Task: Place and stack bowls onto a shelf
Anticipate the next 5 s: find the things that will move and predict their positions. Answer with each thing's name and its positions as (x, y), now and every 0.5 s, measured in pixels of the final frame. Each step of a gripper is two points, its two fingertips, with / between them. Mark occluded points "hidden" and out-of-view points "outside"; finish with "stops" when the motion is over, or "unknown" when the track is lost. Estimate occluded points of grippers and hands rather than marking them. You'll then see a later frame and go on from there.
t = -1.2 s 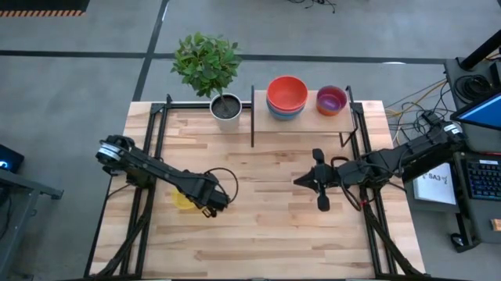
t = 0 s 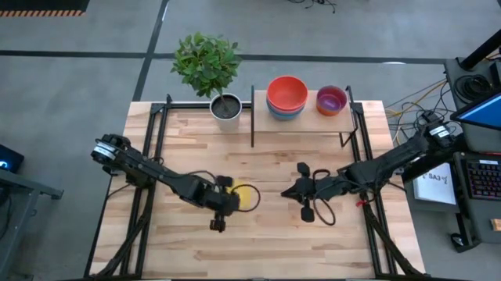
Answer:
yellow translucent bowl: (239, 194) (247, 194) (254, 195) (262, 196) (265, 193) (285, 169) (319, 105) (329, 96) stops
robot's left gripper: (233, 206)/(233, 206) (246, 214)/(246, 214) (250, 208)/(250, 208) (251, 208)/(251, 208) (255, 201)/(251, 208) (259, 184)/(256, 192) (249, 167)/(248, 176) (244, 167)/(243, 175) (244, 167)/(243, 176) (243, 168)/(242, 176) (234, 168)/(233, 176)
robot's right gripper: (281, 195)/(281, 194) (271, 209)/(270, 198) (266, 210)/(264, 199) (264, 209)/(264, 208) (266, 207)/(266, 207) (284, 185)/(284, 185) (309, 124)/(309, 124) (325, 98)/(325, 97) (320, 100)/(320, 100) (318, 99)/(322, 95) (307, 116)/(308, 114)

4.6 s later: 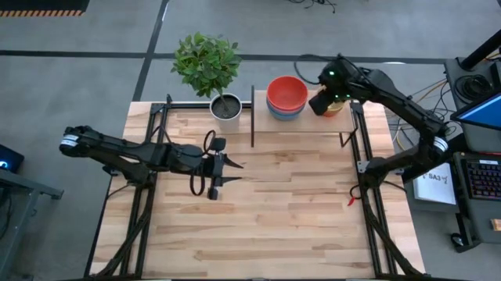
robot's left gripper: (243, 168)/(242, 176) (230, 166)/(229, 174) (206, 162)/(206, 169) (198, 160)/(197, 167) (197, 161)/(197, 168) (197, 153)/(198, 160) (198, 154)/(199, 161) stops
robot's right gripper: (319, 96)/(323, 93) (306, 126)/(307, 124) (312, 158)/(312, 156) (322, 166)/(321, 164) (320, 176)/(320, 174) (321, 181)/(320, 179) stops

